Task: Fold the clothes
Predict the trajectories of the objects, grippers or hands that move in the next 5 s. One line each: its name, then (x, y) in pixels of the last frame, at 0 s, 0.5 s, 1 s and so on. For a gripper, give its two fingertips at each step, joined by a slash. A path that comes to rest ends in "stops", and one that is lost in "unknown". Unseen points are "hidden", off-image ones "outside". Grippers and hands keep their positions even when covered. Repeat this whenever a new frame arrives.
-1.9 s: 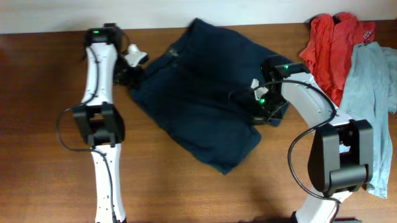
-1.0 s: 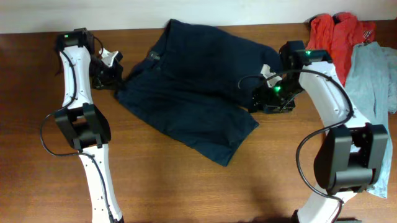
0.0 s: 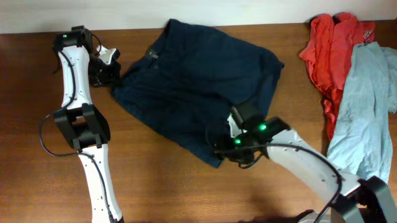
dark navy shorts: (199, 88) (199, 88) (199, 88) (199, 88) (201, 84) (201, 81) (197, 82) (190, 86) (183, 91) (178, 87) (175, 75)
robot's left gripper: (124, 85)/(124, 85) (123, 85)/(123, 85) (123, 85)/(123, 85) (123, 85)/(123, 85) (120, 81)/(120, 81) (119, 63)/(119, 63) (109, 51)/(109, 51) (110, 63)/(110, 63) (105, 65)/(105, 65) (105, 60)/(105, 60) (105, 41)/(105, 41)
robot's right gripper: (212, 156)/(228, 158) (210, 158)/(226, 166) (209, 157)/(221, 163) (208, 157)/(209, 157) (234, 145)/(234, 145) (263, 132)/(263, 132) (269, 131)/(269, 131) (272, 135)/(272, 135) (269, 96)/(269, 96) (251, 80)/(252, 80) (253, 56)/(253, 56)

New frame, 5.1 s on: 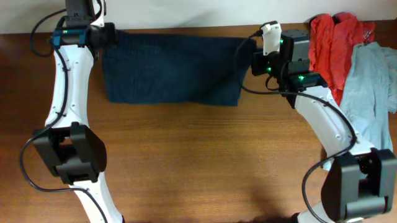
dark navy shorts: (175, 68) (172, 69) (170, 67) (168, 65) (167, 65) (167, 65) (167, 65) (186, 74) (205, 82) (216, 87) (216, 87)
robot's left gripper: (105, 36)/(105, 36) (112, 50)/(112, 50) (104, 31)/(112, 30) (100, 55)/(127, 53) (94, 49)/(124, 46) (88, 54)/(122, 50) (87, 60)/(121, 57) (87, 60)/(120, 57) (108, 67)/(140, 66) (123, 70)/(154, 71) (142, 70)/(168, 71)
robot's right gripper: (253, 50)/(254, 50) (250, 48)/(252, 47) (250, 50)/(252, 50) (235, 69)/(259, 65) (223, 82)/(244, 79) (220, 89)/(235, 87) (214, 90)/(224, 90) (232, 101)/(232, 101) (267, 112)/(267, 112) (269, 117)/(281, 121) (274, 101)/(287, 105)

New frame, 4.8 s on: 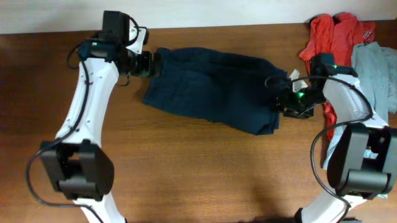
dark navy shorts: (216, 87) (216, 87) (216, 87) (216, 87) (216, 87) (216, 87) (217, 88) (220, 90) (230, 92) (211, 88) (197, 89)
robot's left gripper: (132, 66)/(161, 68) (157, 74)/(177, 76) (166, 72)/(171, 73) (168, 77)/(170, 77) (171, 82)/(171, 82) (171, 82)/(171, 82) (171, 82)/(171, 82) (174, 83)/(174, 83) (179, 85)/(179, 85) (176, 84)/(176, 84) (176, 84)/(176, 84)
robot's right gripper: (271, 110)/(284, 114) (274, 99)/(288, 102) (274, 94)/(278, 95) (270, 93)/(278, 95) (283, 91)/(292, 97) (273, 101)/(284, 108) (266, 97)/(271, 102) (278, 105)/(278, 106) (282, 103)/(282, 103) (225, 87)/(225, 87) (196, 88)/(197, 88)

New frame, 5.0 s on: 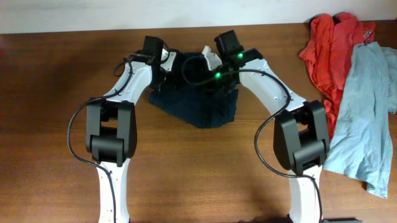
dark navy shorts: (197, 89) (194, 88) (193, 87) (182, 89) (178, 88) (176, 87) (169, 84) stops
robot's left gripper: (176, 84)/(176, 84) (176, 84)/(176, 84) (176, 84)/(176, 84) (157, 82)/(176, 82) (152, 81)/(176, 80) (115, 64)/(141, 58) (104, 62)/(131, 54) (103, 62)/(130, 54) (100, 63)/(127, 54) (88, 66)/(114, 56) (88, 66)/(114, 56)
robot's right gripper: (196, 88)/(197, 88) (190, 81)/(190, 81) (182, 82)/(182, 82) (182, 82)/(182, 82) (181, 82)/(181, 82) (178, 79)/(178, 79) (143, 83)/(160, 77) (137, 88)/(152, 79) (126, 81)/(141, 70) (194, 68)/(216, 62) (193, 86)/(209, 72)

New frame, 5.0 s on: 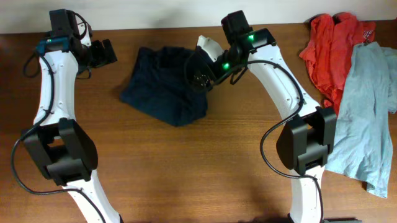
dark navy shorts: (168, 85) (168, 85) (168, 85) (163, 89) (158, 92) stops
robot's left gripper: (88, 66)/(114, 56) (88, 66)/(114, 56) (87, 66)/(114, 56) (87, 66)/(114, 56) (87, 66)/(114, 56) (84, 62)/(111, 52) (137, 49)/(137, 49) (160, 64)/(160, 64) (171, 71)/(171, 71) (181, 105)/(181, 105) (172, 114)/(188, 112)
robot's right gripper: (193, 86)/(209, 72) (187, 87)/(201, 70) (187, 77)/(187, 76) (152, 98)/(153, 98) (121, 118)/(137, 103) (156, 67)/(175, 57) (189, 77)/(189, 77) (190, 78)/(190, 78) (192, 85)/(192, 85) (193, 80)/(193, 80) (194, 78)/(194, 78)

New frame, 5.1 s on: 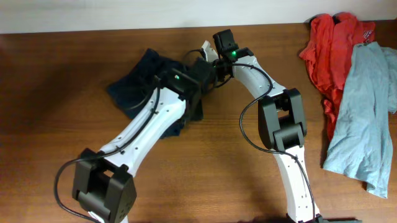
dark navy shorts: (159, 93) (158, 93) (158, 92) (155, 93) (151, 93) (149, 92) (148, 92) stops
robot's left gripper: (171, 117)/(189, 114) (166, 117)/(183, 113) (165, 114)/(173, 112) (154, 123)/(154, 123) (137, 116)/(137, 116) (138, 112)/(138, 112) (140, 109)/(140, 109) (114, 117)/(114, 117) (97, 119)/(101, 116) (85, 120)/(104, 109) (77, 88)/(101, 80)
robot's right gripper: (194, 78)/(194, 78) (194, 78)/(194, 78) (194, 78)/(194, 78) (194, 78)/(194, 78) (192, 79)/(192, 79) (175, 80)/(175, 80) (162, 98)/(162, 98) (162, 97)/(162, 97) (159, 99)/(160, 99) (165, 81)/(175, 85) (181, 72)/(197, 81)

